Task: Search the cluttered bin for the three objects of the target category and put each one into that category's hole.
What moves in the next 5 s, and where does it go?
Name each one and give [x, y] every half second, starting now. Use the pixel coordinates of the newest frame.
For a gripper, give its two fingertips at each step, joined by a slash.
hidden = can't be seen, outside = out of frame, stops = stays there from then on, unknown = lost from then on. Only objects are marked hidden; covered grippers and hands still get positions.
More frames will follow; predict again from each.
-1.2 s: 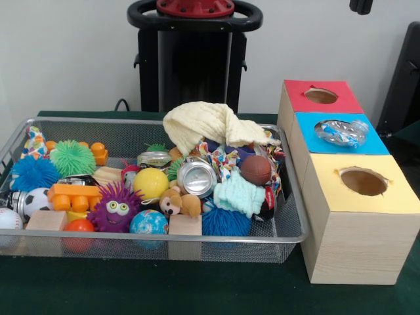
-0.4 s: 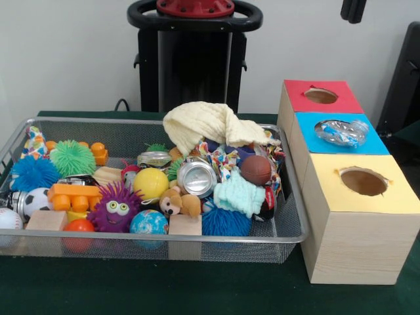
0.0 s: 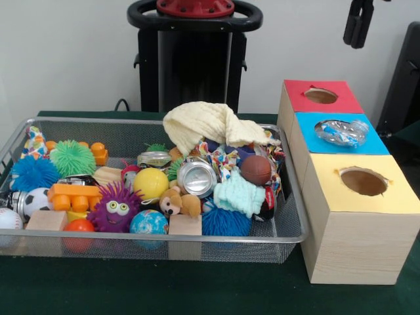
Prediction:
gripper: [345, 44]/[345, 44] [346, 70]/[346, 70] [342, 102]/[342, 102] [348, 115]/[348, 115] [353, 122]/[353, 122] [357, 140]/[357, 140] [359, 148]/[359, 148] [356, 153]/[356, 153] [354, 158]/[354, 158] [356, 164]/[356, 164] [356, 163]/[356, 163]

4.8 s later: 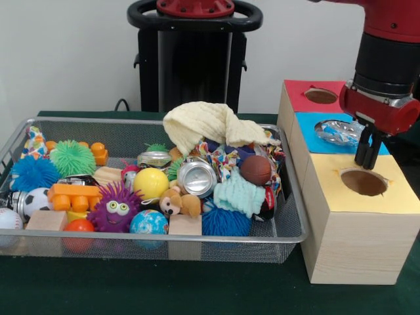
gripper: [356, 164]/[356, 164] [352, 160]/[352, 160] [337, 151]/[337, 151] [335, 150]/[335, 150] [335, 150]/[335, 150] [334, 138]/[334, 138] [328, 127]/[328, 127] [326, 126]/[326, 126] [324, 129]/[324, 129] [328, 131]/[328, 131] [340, 124]/[340, 124]

